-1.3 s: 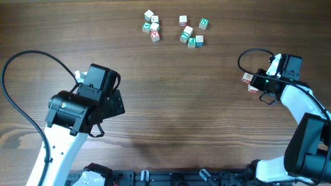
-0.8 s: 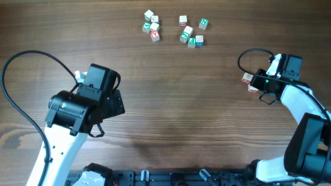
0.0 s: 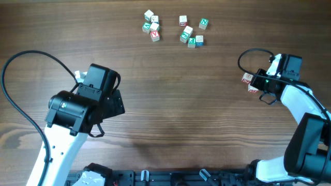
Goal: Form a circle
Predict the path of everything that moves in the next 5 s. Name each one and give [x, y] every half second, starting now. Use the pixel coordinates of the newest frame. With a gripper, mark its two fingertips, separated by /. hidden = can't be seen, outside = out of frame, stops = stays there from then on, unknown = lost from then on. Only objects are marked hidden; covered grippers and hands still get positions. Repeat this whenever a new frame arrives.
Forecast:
robot's left gripper: [83, 110]/[114, 102] [83, 110]/[114, 102] [83, 110]/[114, 103] [83, 110]/[114, 103] [83, 110]/[114, 102] [83, 110]/[114, 102] [83, 110]/[114, 103] [83, 110]/[114, 103] [83, 110]/[114, 103] [84, 116]/[114, 108] [77, 102]/[103, 92]
robot's right gripper: [255, 80]/[255, 80] [255, 80]/[255, 80] [262, 73]/[262, 73] [252, 65]/[268, 71] [266, 75]/[295, 70] [245, 89]/[278, 72] [245, 92]/[275, 86] [241, 94]/[268, 94] stops

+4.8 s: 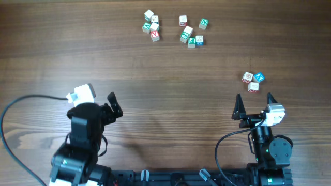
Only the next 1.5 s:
robot's left gripper: [85, 103]/[113, 94] [77, 102]/[103, 95] [85, 99]/[113, 98] [90, 98]/[117, 99]

